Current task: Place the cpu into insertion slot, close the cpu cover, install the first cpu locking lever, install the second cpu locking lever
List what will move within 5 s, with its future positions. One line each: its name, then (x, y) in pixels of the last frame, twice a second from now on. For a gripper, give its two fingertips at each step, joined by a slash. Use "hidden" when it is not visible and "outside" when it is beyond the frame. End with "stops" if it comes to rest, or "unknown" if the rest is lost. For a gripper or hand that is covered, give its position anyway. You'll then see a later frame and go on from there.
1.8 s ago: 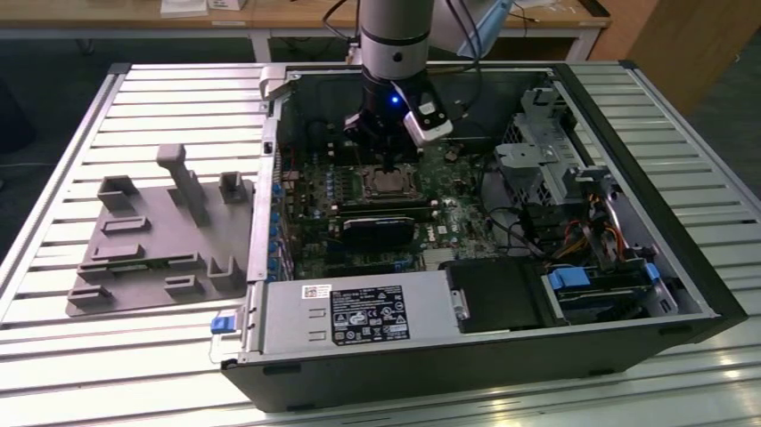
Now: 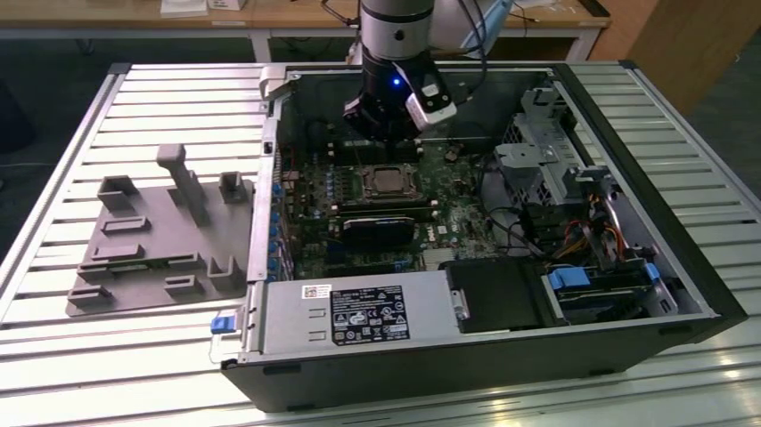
gripper: (390, 163)/(389, 163) (386, 163)/(386, 163) (378, 163)/(378, 163) (369, 164)/(369, 164) (360, 164)/(360, 164) (354, 164)/(354, 164) (350, 161)/(350, 161) (347, 156)/(347, 156) (346, 150)/(346, 150) stops

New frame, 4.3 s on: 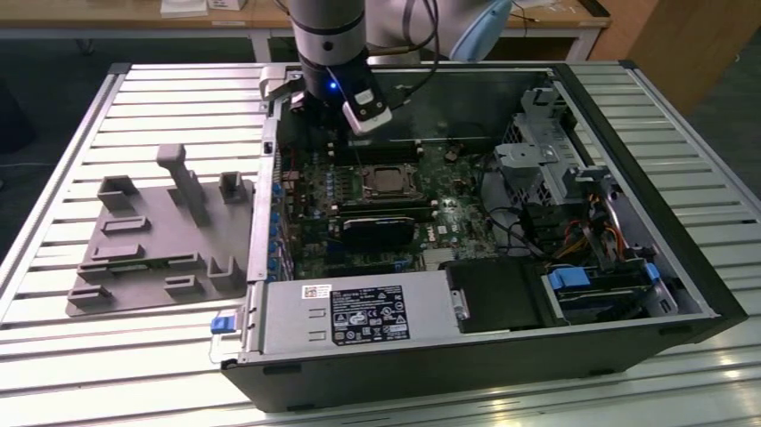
metal cpu locking lever: (357, 152) (357, 152) (358, 152) (360, 151) (362, 151) (367, 152) (377, 155) stops
gripper: (346, 148)/(346, 148) (346, 145)/(346, 145) (349, 145)/(349, 145) (355, 144)/(355, 144) (361, 144)/(360, 144) (361, 144)/(361, 144) (362, 145)/(362, 145) (365, 145)/(365, 145) (366, 147)/(366, 147) (371, 148)/(371, 149) (374, 150)/(374, 150)

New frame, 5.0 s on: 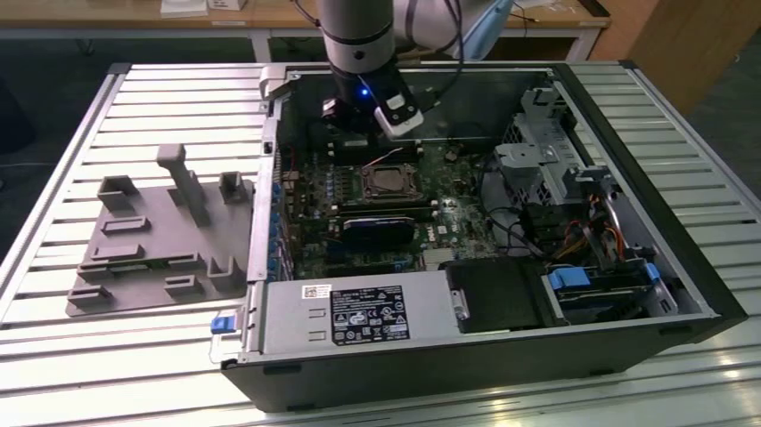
gripper: (374, 150)/(374, 150) (380, 151)/(380, 151) (383, 151)/(383, 151) (385, 152)/(385, 152) (386, 152)/(386, 152) (387, 151)/(387, 151) (388, 152)/(388, 152) (390, 153)/(390, 153) stops

